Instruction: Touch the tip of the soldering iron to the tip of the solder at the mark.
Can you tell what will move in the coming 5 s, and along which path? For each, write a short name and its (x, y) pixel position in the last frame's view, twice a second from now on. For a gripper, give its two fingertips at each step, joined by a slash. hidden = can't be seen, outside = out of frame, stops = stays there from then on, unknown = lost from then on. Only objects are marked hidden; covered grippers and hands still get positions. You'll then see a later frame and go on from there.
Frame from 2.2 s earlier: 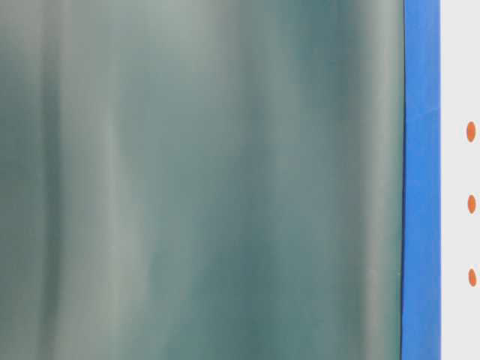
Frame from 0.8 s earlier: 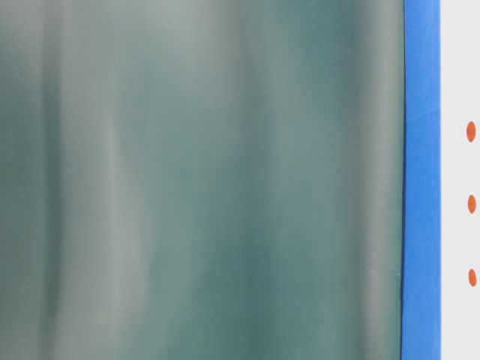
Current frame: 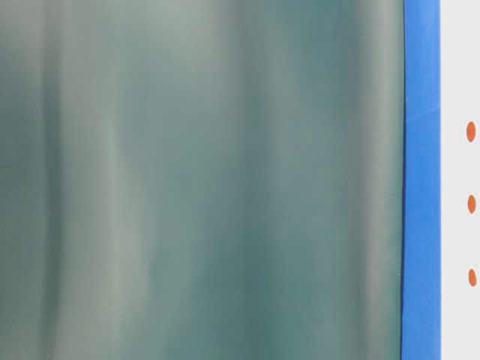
red-handled soldering iron: hidden hidden hidden hidden hidden (397, 69) (391, 72) (381, 77) (377, 79) (378, 80) (383, 85)
yellow solder wire: hidden hidden hidden hidden hidden (429, 328) (418, 324) (400, 317) (424, 317) (476, 326) (478, 326)
left gripper: outside outside outside outside outside outside outside (385, 354)/(381, 347) (416, 358)/(412, 353) (466, 358)/(461, 358) (472, 358)/(467, 358)
right gripper: outside outside outside outside outside (417, 28)/(409, 40) (410, 33)/(403, 45) (400, 43)/(392, 55) (395, 47)/(388, 58) (396, 47)/(388, 58) (401, 52)/(394, 64)

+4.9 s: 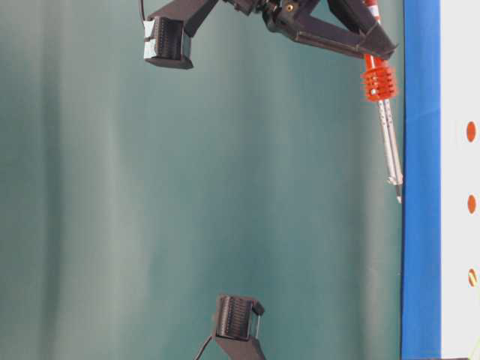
red-handled soldering iron: (379, 80) (400, 105) (422, 129) (440, 148) (440, 148) (441, 148) (441, 148) (441, 148) (441, 148) (437, 148) (413, 140)
yellow solder wire: (478, 326) (478, 326) (478, 326) (478, 326) (478, 326) (478, 326) (478, 326) (478, 326) (454, 332) (415, 342) (386, 347)
right gripper: (397, 47)/(389, 58) (418, 73)/(411, 85) (440, 99)/(433, 112) (458, 121)/(450, 133) (458, 121)/(451, 133) (459, 121)/(451, 133) (459, 121)/(451, 133) (459, 121)/(451, 133) (459, 121)/(451, 133) (455, 121)/(448, 133) (431, 113)/(424, 124)

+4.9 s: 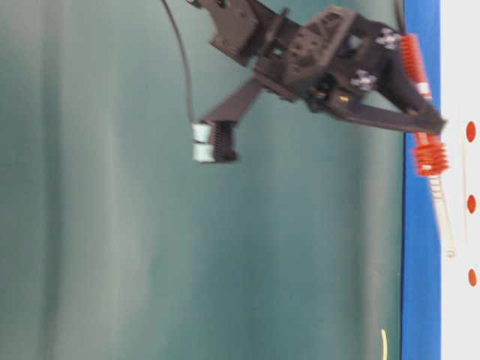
red-handled soldering iron: (428, 148) (366, 100) (358, 72) (367, 69) (380, 68) (393, 67) (416, 76) (437, 82) (443, 81) stops
yellow solder wire: (385, 347) (389, 346) (400, 329) (416, 303) (429, 297) (442, 290) (450, 286) stops
left gripper: outside outside outside (415, 326)/(411, 318) (434, 312)/(430, 303) (453, 298)/(449, 289) (464, 290)/(461, 281) stops
right gripper: (446, 121)/(439, 133) (384, 68)/(377, 80) (377, 36)/(370, 47) (385, 33)/(379, 44) (398, 32)/(391, 44) (411, 32)/(403, 44) (433, 42)/(425, 54) (455, 48)/(447, 60) (462, 46)/(455, 58) stops

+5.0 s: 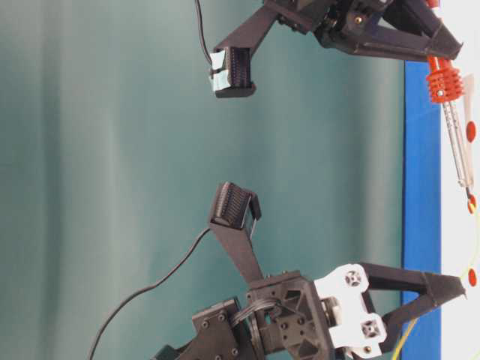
red-handled soldering iron: (443, 81) (443, 81) (443, 81) (443, 81) (443, 81) (409, 66) (357, 39) (357, 27) (357, 14) (361, 10) (402, 12)
yellow solder wire: (451, 286) (451, 286) (451, 286) (428, 297) (412, 305) (408, 303) (407, 293) (399, 264) (392, 235) (416, 232) (424, 234)
left gripper: (466, 292)/(462, 283) (466, 292)/(462, 283) (466, 292)/(462, 283) (441, 304)/(436, 296) (413, 328)/(408, 320) (402, 338)/(398, 329) (408, 320)/(403, 311) (418, 266)/(413, 258) (429, 213)/(424, 204) (458, 206)/(453, 198) (466, 208)/(461, 200)
right gripper: (462, 46)/(455, 58) (462, 46)/(455, 58) (462, 46)/(455, 58) (462, 46)/(455, 58) (462, 46)/(455, 58) (429, 30)/(421, 42) (377, 4)/(370, 16) outside outside outside outside

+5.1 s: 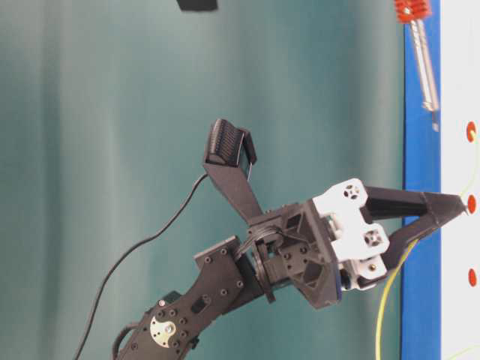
red-handled soldering iron: (413, 13) (439, 17) (442, 17) (443, 17) (443, 17) (443, 17) (443, 17) (443, 17) (426, 16) (404, 14) (383, 12)
yellow solder wire: (425, 235) (426, 236) (427, 236) (423, 236) (423, 236) (423, 236) (423, 236) (423, 236) (413, 250) (401, 266) (388, 283)
left gripper: (467, 209)/(461, 200) (468, 209)/(463, 201) (469, 211)/(463, 202) (464, 210)/(459, 201) (464, 211)/(459, 202) (464, 211)/(459, 202) (464, 211)/(459, 202) (464, 211)/(459, 202) (446, 234)/(441, 225) (423, 263)/(417, 254) (399, 292)/(394, 283)

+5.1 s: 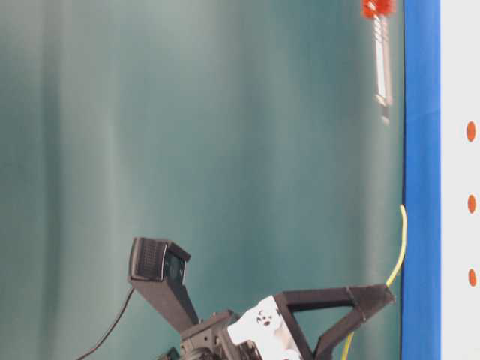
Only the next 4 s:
red-handled soldering iron: (379, 11) (326, 7) (333, 6) (343, 6) hidden hidden hidden hidden hidden
yellow solder wire: (385, 286) (386, 299) (425, 295) (473, 279) hidden hidden hidden hidden hidden
left gripper: (395, 299)/(389, 289) (391, 321)/(385, 311) (394, 338)/(387, 328) outside outside outside outside outside outside

